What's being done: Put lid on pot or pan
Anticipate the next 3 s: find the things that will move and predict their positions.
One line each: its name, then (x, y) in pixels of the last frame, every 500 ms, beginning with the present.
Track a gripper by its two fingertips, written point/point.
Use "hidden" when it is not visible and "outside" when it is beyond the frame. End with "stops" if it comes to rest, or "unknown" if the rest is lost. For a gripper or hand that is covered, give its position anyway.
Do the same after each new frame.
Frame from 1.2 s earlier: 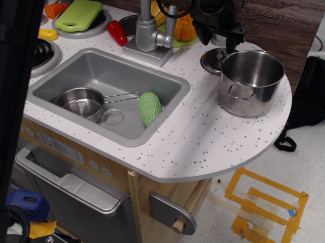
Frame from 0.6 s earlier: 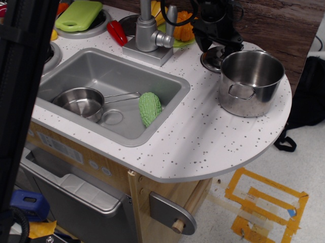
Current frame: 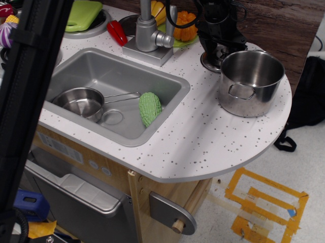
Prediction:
round steel pot lid: (222, 62) (222, 61) (218, 59) (211, 51) (212, 28) (226, 37) (237, 54)
black robot gripper: (211, 58)/(232, 62) (216, 56)/(228, 59) (215, 53)/(224, 55) (210, 44)/(219, 46) (211, 21)/(220, 23) (224, 28)/(236, 31) (233, 43)/(248, 47)

